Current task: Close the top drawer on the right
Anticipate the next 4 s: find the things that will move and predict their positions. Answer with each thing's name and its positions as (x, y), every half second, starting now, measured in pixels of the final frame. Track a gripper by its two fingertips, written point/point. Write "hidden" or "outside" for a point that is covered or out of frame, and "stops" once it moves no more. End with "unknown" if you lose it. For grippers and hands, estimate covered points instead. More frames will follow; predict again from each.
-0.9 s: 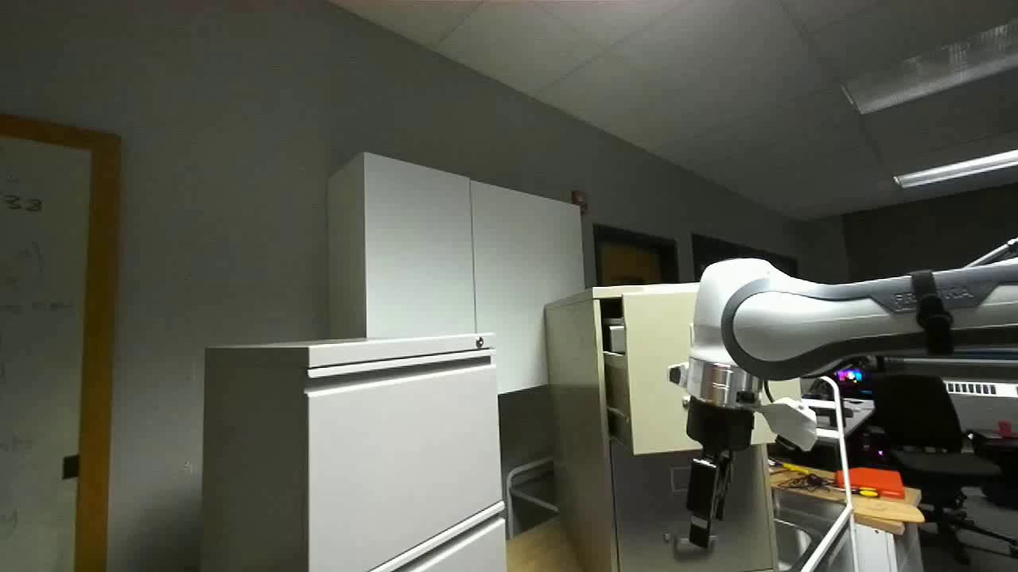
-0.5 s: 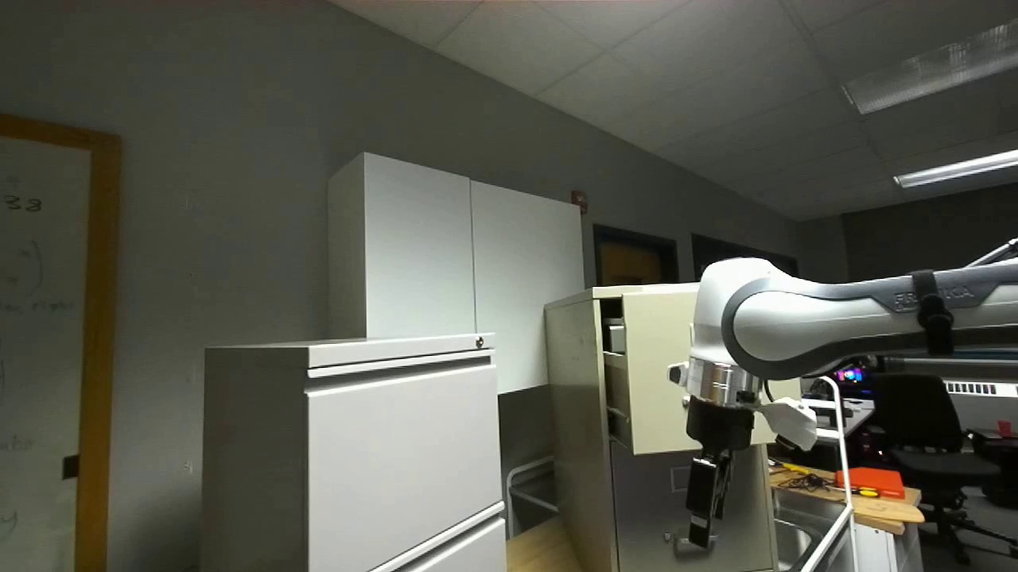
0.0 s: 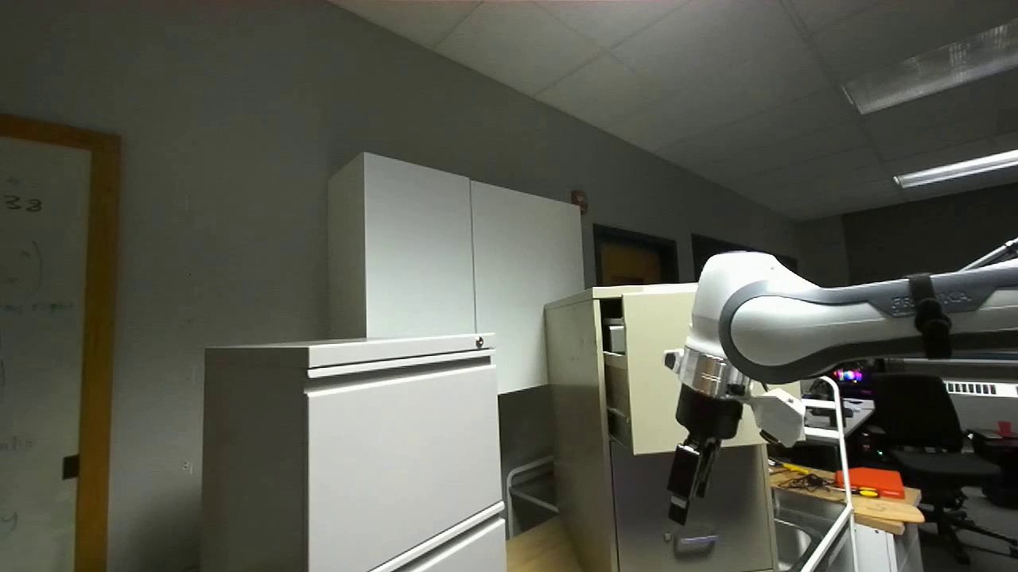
gripper: (696, 495)/(678, 520) (658, 418)/(642, 437) (660, 363)/(659, 365) (687, 329)/(686, 330) (674, 338)/(673, 338) (668, 339)/(668, 339) (655, 343)/(654, 343) (647, 345)/(647, 345) (644, 344)/(644, 344)

